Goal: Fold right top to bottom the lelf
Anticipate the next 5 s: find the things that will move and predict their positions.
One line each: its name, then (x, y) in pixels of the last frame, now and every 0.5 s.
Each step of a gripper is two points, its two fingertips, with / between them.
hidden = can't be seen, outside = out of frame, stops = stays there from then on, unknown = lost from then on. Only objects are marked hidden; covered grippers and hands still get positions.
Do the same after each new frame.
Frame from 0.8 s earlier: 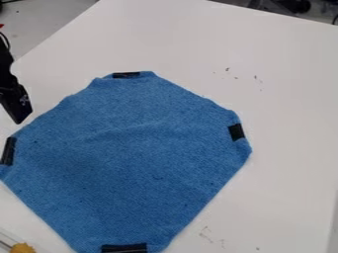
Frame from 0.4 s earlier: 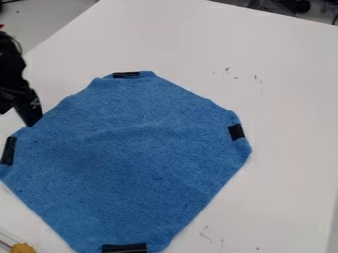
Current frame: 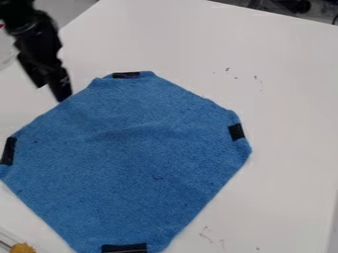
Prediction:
blue cloth: (125, 157) (125, 157) (125, 157) (125, 157) (125, 156) (124, 154) (122, 149) (121, 158) (121, 167) stops
black gripper: (64, 98)/(41, 86) (104, 83)/(83, 71) (130, 76)/(111, 64) (136, 80)/(118, 68) (136, 79)/(124, 72) (132, 76)/(127, 73) (122, 63)/(118, 61) (118, 90)/(112, 90) (111, 120)/(105, 123) (128, 142)/(102, 134) (137, 155)/(100, 141)

